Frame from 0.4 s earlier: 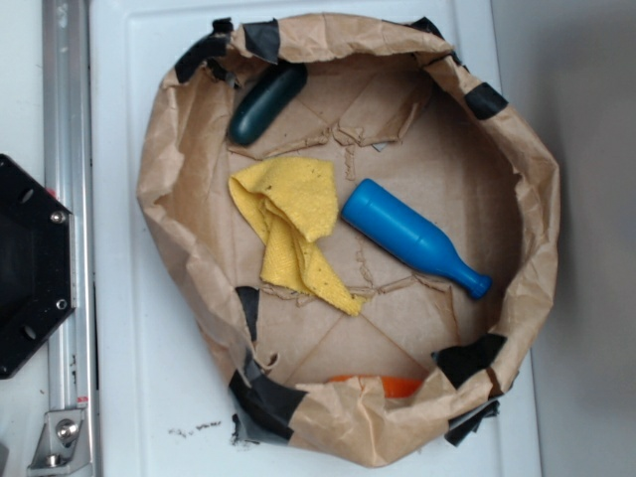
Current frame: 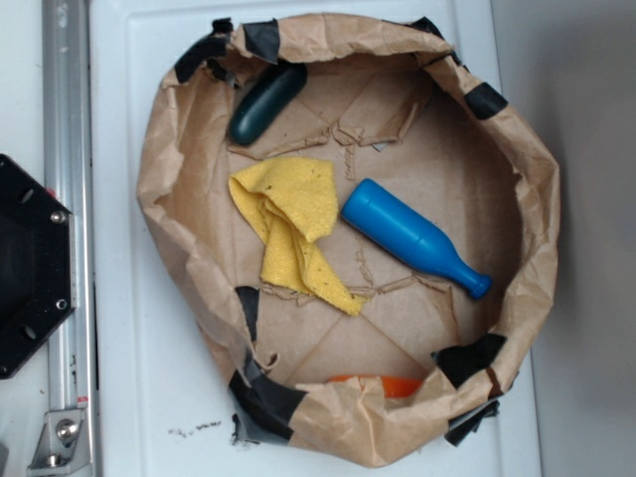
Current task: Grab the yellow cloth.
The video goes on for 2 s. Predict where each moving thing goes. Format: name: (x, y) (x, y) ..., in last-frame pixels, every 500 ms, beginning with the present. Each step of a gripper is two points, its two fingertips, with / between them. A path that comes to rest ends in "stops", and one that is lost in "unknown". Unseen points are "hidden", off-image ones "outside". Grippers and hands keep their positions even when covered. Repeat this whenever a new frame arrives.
robot gripper: outside (145, 233)/(174, 176) (198, 228)/(221, 185) (251, 223)/(269, 193) (283, 221)/(298, 199)

